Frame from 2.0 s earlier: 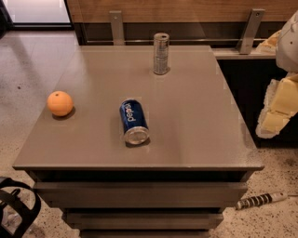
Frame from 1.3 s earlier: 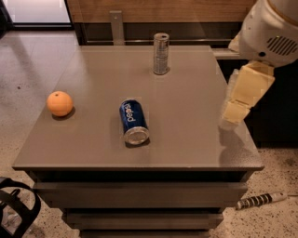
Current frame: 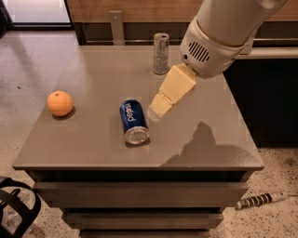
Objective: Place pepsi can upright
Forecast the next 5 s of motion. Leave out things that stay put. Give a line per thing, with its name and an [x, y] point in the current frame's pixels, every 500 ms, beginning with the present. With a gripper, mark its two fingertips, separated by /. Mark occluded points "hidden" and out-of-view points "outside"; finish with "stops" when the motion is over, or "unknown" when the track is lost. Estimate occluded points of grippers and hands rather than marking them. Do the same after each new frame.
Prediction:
robot gripper with yellow fingers: [153, 118]/[198, 68] [138, 118]/[195, 75] [124, 119]/[192, 82] [111, 120]/[187, 89] [109, 117]/[185, 93] [113, 116]/[185, 96] [111, 118]/[182, 100] [107, 122]/[177, 104] [102, 126]/[173, 109] [111, 127]/[159, 113] [122, 127]/[150, 118]

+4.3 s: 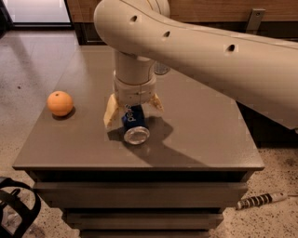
blue pepsi can: [134, 121] [135, 121] [136, 121] [136, 121] [138, 119] [144, 113] [147, 103] [146, 96] [141, 95] [138, 97] [138, 92]
robot gripper with yellow fingers: [108, 127]/[162, 111] [119, 127]/[153, 116] [122, 128]/[150, 118] [122, 128]/[150, 118] [124, 126]/[152, 117] [130, 119]/[158, 108] [133, 109]/[158, 97] [132, 101]/[155, 88] [127, 98]/[150, 86] [123, 101]/[148, 88] [125, 97]/[149, 83]

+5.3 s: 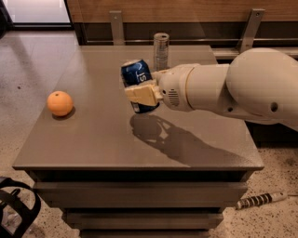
blue pepsi can: [140, 86] [139, 84] [138, 82] [137, 84] [135, 92] [133, 95] [132, 94] [133, 94] [136, 97] [137, 99] [137, 100]
robot gripper with yellow fingers: [127, 92]/[151, 77] [127, 91]/[151, 74] [128, 89]/[150, 71] [127, 92]/[148, 72] [126, 100]/[145, 80] [123, 104]/[143, 85] [122, 102]/[143, 85] [122, 102]/[144, 85] [124, 105]/[147, 88] [126, 107]/[149, 90] [126, 108]/[149, 92]

